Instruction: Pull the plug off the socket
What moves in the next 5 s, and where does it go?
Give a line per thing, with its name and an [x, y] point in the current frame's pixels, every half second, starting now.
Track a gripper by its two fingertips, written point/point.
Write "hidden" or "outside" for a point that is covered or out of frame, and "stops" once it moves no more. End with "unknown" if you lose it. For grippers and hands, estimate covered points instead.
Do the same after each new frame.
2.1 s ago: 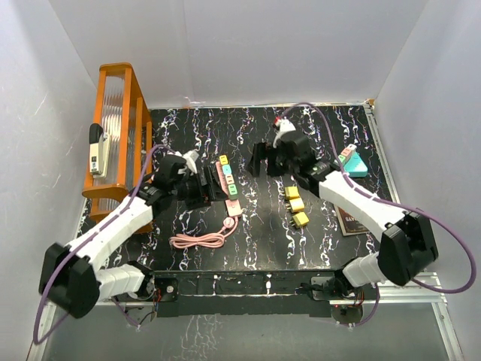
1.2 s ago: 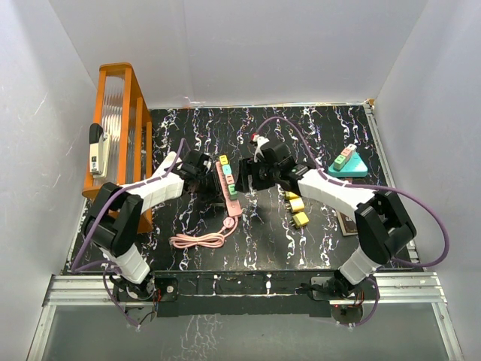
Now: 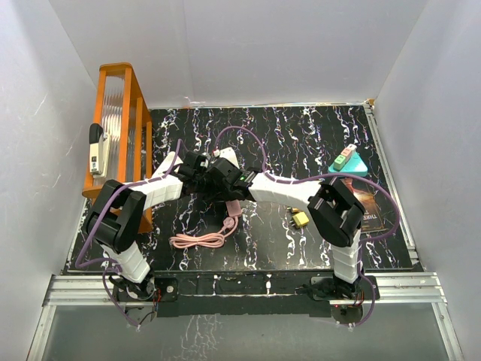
robot's left gripper: [226, 198]/[229, 197] [226, 200]/[228, 199] [226, 199]/[228, 198] [225, 194]/[232, 192] [222, 196]/[231, 193] [220, 197]/[233, 194] [218, 197]/[233, 193] [215, 195]/[234, 191] [211, 195]/[230, 192] [202, 193]/[222, 191] [195, 191]/[216, 189]
robot's right gripper: [228, 193]/[233, 191] [227, 192]/[233, 190] [227, 151]/[233, 150] [295, 170]/[300, 171] [283, 175]/[287, 177] [285, 180]/[289, 181] [286, 180]/[294, 183] [288, 172]/[301, 176] [279, 172]/[295, 175] [228, 174]/[247, 171] [222, 181]/[237, 176]

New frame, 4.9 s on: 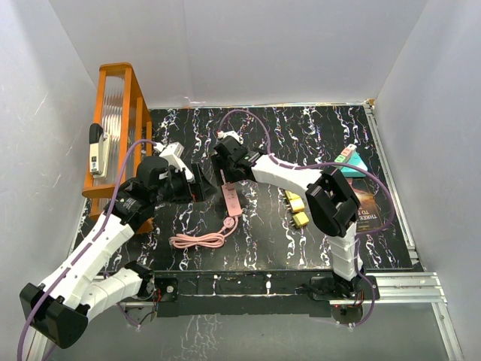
pink plug: [230, 181] hidden hidden [238, 184] [239, 184] [240, 185] [240, 185] [237, 185] hidden [274, 153] [279, 163]
robot's left gripper: [196, 191]/[217, 190] [195, 193]/[217, 189] [204, 196]/[222, 191] [224, 194]/[232, 188] [227, 191]/[232, 188] [230, 190]/[234, 187] [229, 191]/[232, 188] [230, 194]/[233, 192] [230, 193]/[233, 191] [222, 188]/[229, 185] [214, 182]/[225, 178]
robot's right gripper: [221, 180]/[238, 175] [227, 181]/[232, 180] [230, 181]/[234, 180] [234, 182]/[239, 182] [235, 183]/[239, 182] [236, 183]/[240, 182] [235, 183]/[240, 182] [232, 183]/[237, 182] [224, 160]/[229, 158] [278, 150]/[284, 150] [279, 163]/[283, 164]

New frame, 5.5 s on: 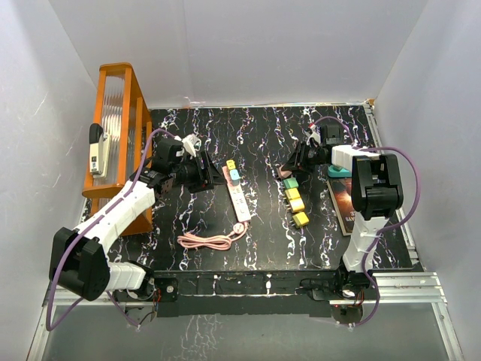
robot's left gripper: [216, 186]/[227, 182] [217, 188]/[228, 183] [215, 188]/[228, 183] [211, 192]/[225, 186] [209, 194]/[223, 189] [209, 195]/[224, 189] [209, 195]/[224, 189] [217, 197]/[227, 191] [228, 188]/[236, 184] stops
robot's right gripper: [283, 169]/[286, 171] [284, 169]/[292, 173] [273, 162]/[289, 164] [227, 161]/[246, 157] [227, 175]/[238, 171] [228, 173]/[237, 170] [230, 175]/[236, 173] [233, 174]/[238, 172] [235, 175]/[240, 174] [235, 174]/[240, 174] [227, 161]/[232, 161]

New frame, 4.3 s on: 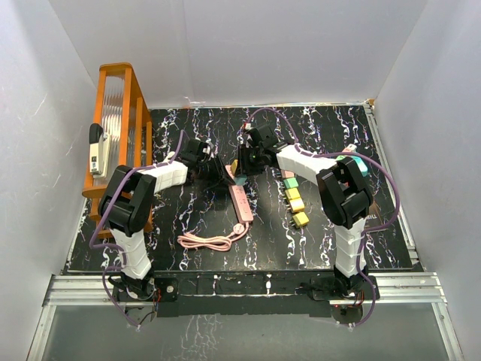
teal plug: [240, 178] hidden hidden [290, 154] [288, 164] [285, 164] [287, 165] [289, 165] hidden hidden hidden
robot's left gripper: [230, 187]/[235, 184] [230, 187]/[233, 185] [230, 183]/[233, 181] [226, 190]/[232, 188] [221, 204]/[230, 200] [225, 208]/[234, 204] [223, 208]/[233, 204] [221, 206]/[232, 202] [217, 205]/[228, 201] [214, 206]/[226, 203] [218, 200]/[230, 196]
robot's right gripper: [235, 174]/[240, 174] [235, 173]/[240, 172] [234, 139]/[240, 138] [292, 148]/[297, 149] [287, 158]/[290, 159] [283, 157]/[286, 159] [284, 161]/[289, 164] [278, 152]/[293, 155] [225, 152]/[242, 148] [229, 163]/[238, 161] [228, 164]/[237, 162]

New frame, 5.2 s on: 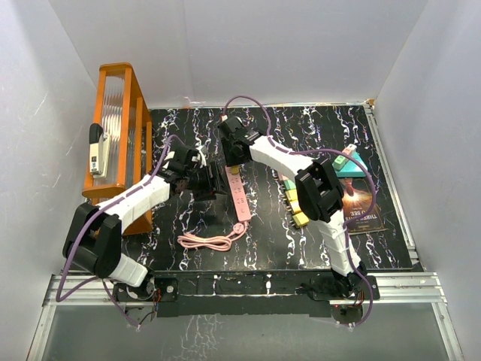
pink power strip: [238, 193] [238, 195] [239, 197] [235, 195] [228, 193] stops
yellow plug: [235, 166] [235, 168] [238, 170] [244, 146] [266, 131] [286, 151] [288, 153] stops
teal triangular socket: [349, 165] [349, 165] [349, 165] [349, 165] [349, 165] [349, 165] [349, 165] [349, 165] [349, 165] [343, 160] [323, 138]
light green plug: [339, 162] [339, 162] hidden hidden hidden [339, 162] [339, 162] [339, 162] [339, 162] [334, 159] [318, 138]
robot's left gripper: [218, 197]/[230, 192] [227, 190]/[236, 184] [230, 185]/[237, 181] [229, 186]/[234, 183] [215, 182]/[226, 177] [204, 166]/[222, 161] [204, 164]/[222, 163] [205, 170]/[223, 170] stops
robot's right gripper: [230, 164]/[235, 163] [233, 165]/[237, 165] [233, 164]/[237, 164] [237, 159]/[241, 159] [277, 117]/[281, 117] [288, 147]/[292, 149] [288, 150]/[297, 154] [334, 131]/[355, 142] [360, 160]/[374, 175] [349, 161]/[358, 172] [330, 141]/[340, 149]

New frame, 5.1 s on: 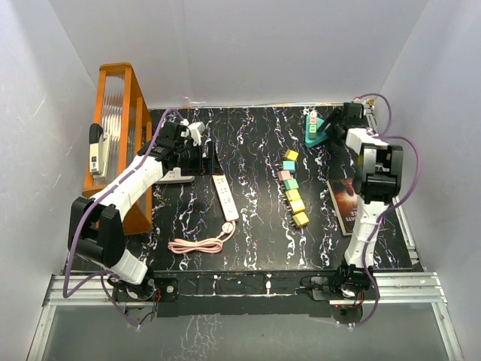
teal triangular socket: [316, 131] [275, 124] [255, 134] [253, 136] [253, 137] [252, 144] [249, 166] [246, 171] [247, 170] [246, 171] [241, 172]
light green plug: [313, 131] [274, 124] [253, 134] [250, 135] hidden hidden hidden [251, 173] [252, 172] [259, 158] [270, 129]
robot's left gripper: [205, 173]/[223, 173] [203, 176]/[222, 175] [206, 178]/[224, 174] [207, 174]/[224, 169] [205, 177]/[222, 173] [207, 179]/[223, 174] [225, 179]/[236, 170] [236, 182]/[242, 175] [243, 176]/[246, 172] [240, 175]/[244, 172] [234, 183]/[234, 183]
robot's right gripper: [319, 130]/[329, 137] [273, 123]/[284, 125] [254, 154]/[265, 154] [248, 141]/[267, 140] [244, 134]/[256, 133] [249, 141]/[254, 141] [247, 169]/[251, 168] [247, 171]/[251, 171] [248, 169]/[252, 169] [249, 167]/[253, 168] [290, 116]/[294, 118]

